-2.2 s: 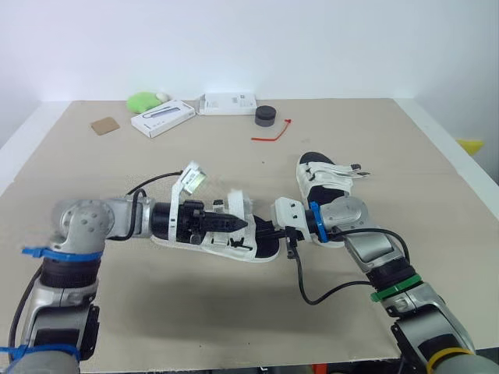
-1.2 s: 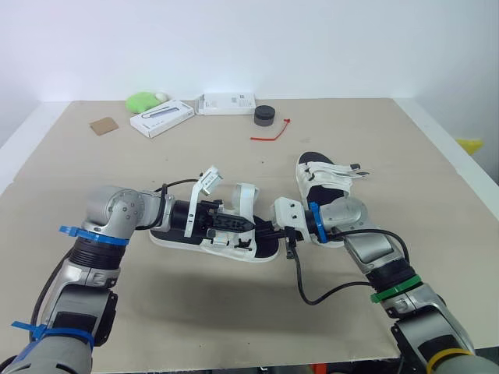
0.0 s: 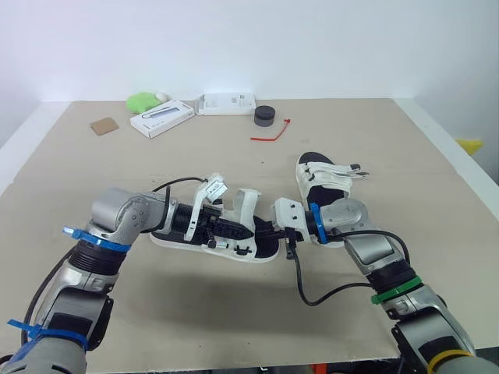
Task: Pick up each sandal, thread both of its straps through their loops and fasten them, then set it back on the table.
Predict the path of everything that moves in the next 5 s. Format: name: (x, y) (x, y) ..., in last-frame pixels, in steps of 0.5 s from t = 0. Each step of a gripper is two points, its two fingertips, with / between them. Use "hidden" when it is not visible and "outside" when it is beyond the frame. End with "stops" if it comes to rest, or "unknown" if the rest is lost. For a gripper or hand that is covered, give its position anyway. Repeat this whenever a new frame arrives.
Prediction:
left gripper: (252, 235)/(253, 235) (252, 243)/(254, 243) (253, 252)/(254, 253) (257, 230)/(259, 231) (259, 217)/(261, 217) (254, 233)/(256, 234) (255, 245)/(256, 248) (224, 261)/(220, 294) (226, 260)/(231, 296) (233, 257)/(243, 289) (239, 260)/(250, 289)

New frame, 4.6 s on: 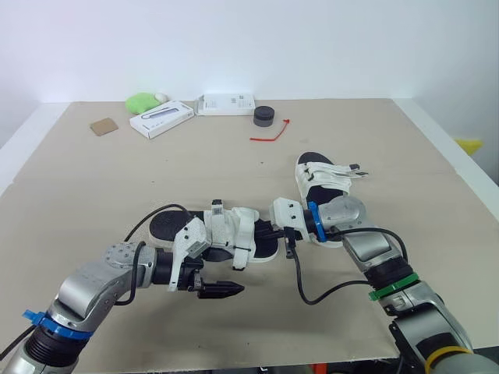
left gripper: (234, 256)/(245, 288) (240, 261)/(252, 289) (237, 287)/(239, 290) (228, 278)/(224, 303) (220, 270)/(210, 317) (245, 263)/(226, 296) (250, 282)/(240, 298) (248, 239)/(246, 245) (248, 209)/(250, 209) (249, 208)/(250, 206) (245, 213)/(247, 210)

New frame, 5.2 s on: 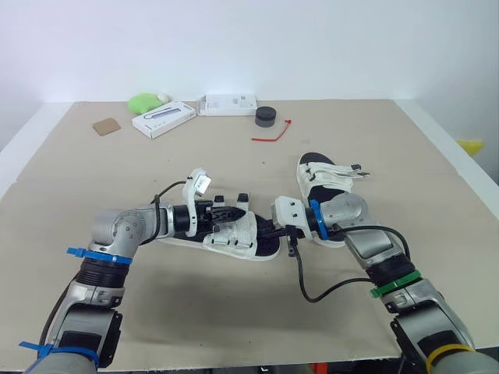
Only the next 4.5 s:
white sandal with black insole: (218, 232) (218, 232) (218, 232) (218, 232) (218, 232) (219, 233) (220, 233) (219, 227) (203, 203) (163, 184)
left gripper: (244, 214)/(246, 212) (230, 172)/(240, 184) (250, 206)/(252, 208) (246, 209)/(247, 211) (221, 183)/(221, 195) (207, 202)/(203, 242) (218, 196)/(215, 229) (229, 198)/(223, 213) (210, 176)/(210, 185) (158, 147)/(164, 152)
right gripper: (255, 233)/(256, 237) (257, 233)/(257, 238) (257, 233)/(257, 238) (257, 233)/(257, 238) (256, 231)/(258, 240) (257, 224)/(260, 245) (272, 215)/(275, 255) (275, 199)/(275, 240) (277, 190)/(274, 227) (270, 181)/(263, 214)

